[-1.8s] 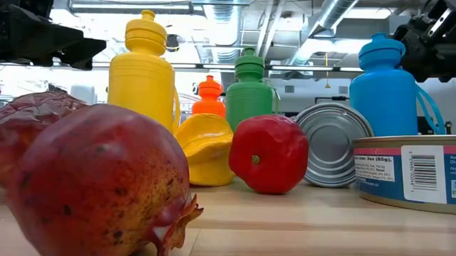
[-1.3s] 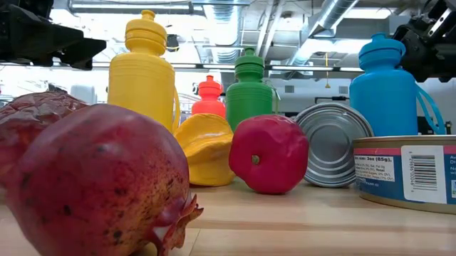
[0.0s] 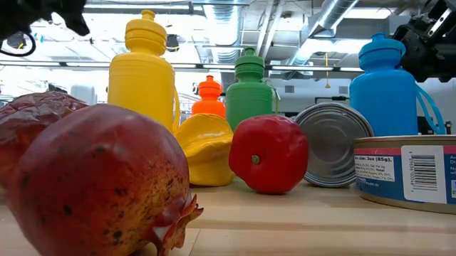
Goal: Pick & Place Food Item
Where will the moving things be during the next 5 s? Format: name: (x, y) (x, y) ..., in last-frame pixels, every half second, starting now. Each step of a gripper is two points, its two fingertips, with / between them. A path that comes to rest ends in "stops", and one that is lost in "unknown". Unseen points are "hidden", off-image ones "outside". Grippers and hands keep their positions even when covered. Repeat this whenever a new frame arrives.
blue water bottle: (385, 114) (385, 114) (385, 114) (385, 114) (385, 114) (385, 114) (384, 114) (383, 112) (382, 104) (370, 94) (309, 81)
robot's right gripper: (362, 63)/(361, 65) (359, 58)/(358, 59) (357, 41)/(356, 43) outside outside/(352, 21) (382, 11)/(357, 42) (386, 47)/(360, 72) (380, 51)/(356, 73) (377, 57)/(361, 72) (366, 15)/(351, 36) outside

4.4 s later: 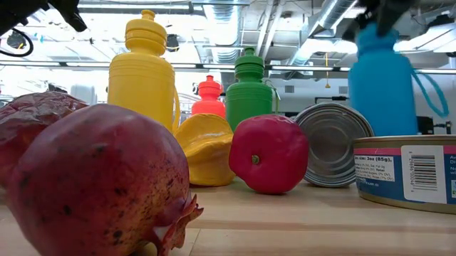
blue water bottle: (382, 97) (321, 84) (260, 71) (211, 68) (213, 99) (219, 108) hidden hidden hidden hidden hidden
robot's right gripper: (375, 33)/(359, 52) outside outside/(262, 4) (213, 48)/(219, 53) (210, 75)/(216, 79) (210, 79)/(216, 83) (207, 87)/(213, 91) (209, 90)/(215, 93) (209, 90)/(216, 93) (209, 89)/(216, 93) (223, 33)/(229, 42)

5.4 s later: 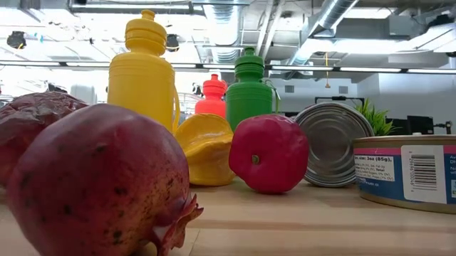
robot's left gripper: outside (209, 29)/(218, 16) (228, 72)/(233, 63) (228, 94)/(233, 86) (228, 99)/(232, 94) (228, 100)/(231, 97) (229, 99)/(230, 98) (229, 79)/(230, 78) (200, 53)/(200, 52) (199, 67)/(199, 67) (195, 75)/(199, 73)

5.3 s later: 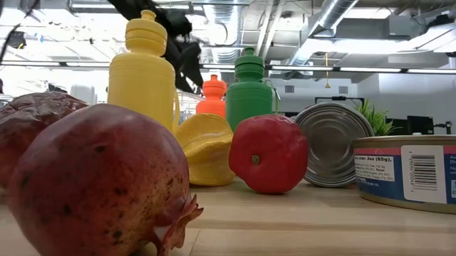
blue water bottle: hidden hidden hidden hidden hidden hidden hidden hidden (189, 120) (184, 102) (186, 100)
orange water bottle: (213, 122) (214, 122) (215, 122) (229, 125) hidden hidden hidden hidden hidden hidden hidden
clear plastic container: (182, 129) (184, 127) (186, 126) (190, 127) stops
robot's left gripper: (196, 98)/(206, 90) (202, 122)/(212, 115) (204, 127)/(213, 121) (201, 91)/(206, 88) (191, 107)/(191, 106) (186, 118)/(184, 122) (185, 120)/(184, 121) (187, 120)/(187, 120) (192, 74)/(192, 74) (190, 45)/(190, 45) (192, 45)/(192, 45)
robot's right gripper: outside outside outside outside outside outside outside outside outside outside/(234, 11) (210, 13)/(213, 29)

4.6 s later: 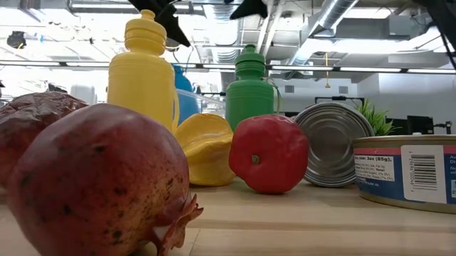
blue water bottle: (183, 97) (186, 100) (187, 97) (187, 87) (195, 84) (192, 80) (195, 79) (196, 72) (197, 65) (199, 59) (203, 63)
robot's left gripper: (190, 45)/(190, 45) (191, 45)/(191, 45) (187, 37)/(187, 37) (187, 32)/(187, 32) (190, 28)/(190, 28) (193, 23)/(193, 23) (194, 23)/(194, 23) (194, 22)/(194, 22) (187, 20)/(189, 20) (177, 11)/(183, 5) (179, 10)/outside
robot's right gripper: (224, 6)/(230, 20) (207, 18)/(210, 34) (190, 45)/(194, 57) (187, 41)/(189, 52) (182, 43)/(185, 50) (178, 54)/(182, 60) (177, 51)/(180, 57) (178, 53)/(180, 57) (185, 33)/(186, 41) (192, 25)/(190, 35) (196, 25)/(192, 36)

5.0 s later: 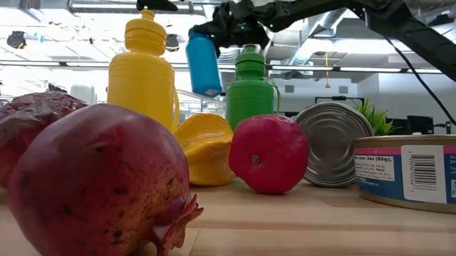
blue water bottle: (203, 63) (255, 47) (246, 50) (214, 73) (202, 91) (195, 112) (194, 111) (193, 110) (192, 111) (192, 112) (192, 114)
robot's left gripper: (179, 10)/outside (179, 10)/(185, 0) (179, 8)/outside (197, 20)/(203, 11) (195, 30)/(201, 22) (194, 32)/(199, 24) (205, 43)/(206, 34) (201, 60)/(202, 51) (204, 71)/(203, 65) (204, 69)/(204, 66) (204, 75)/(204, 74)
robot's right gripper: (196, 25)/(192, 36) outside (247, 6)/(249, 14) (206, 41)/(210, 48) (196, 60)/(201, 65) (191, 72)/(198, 78) (187, 72)/(194, 78) (187, 73)/(194, 79) (187, 73)/(194, 79) (186, 75)/(193, 80) (186, 77)/(193, 83)

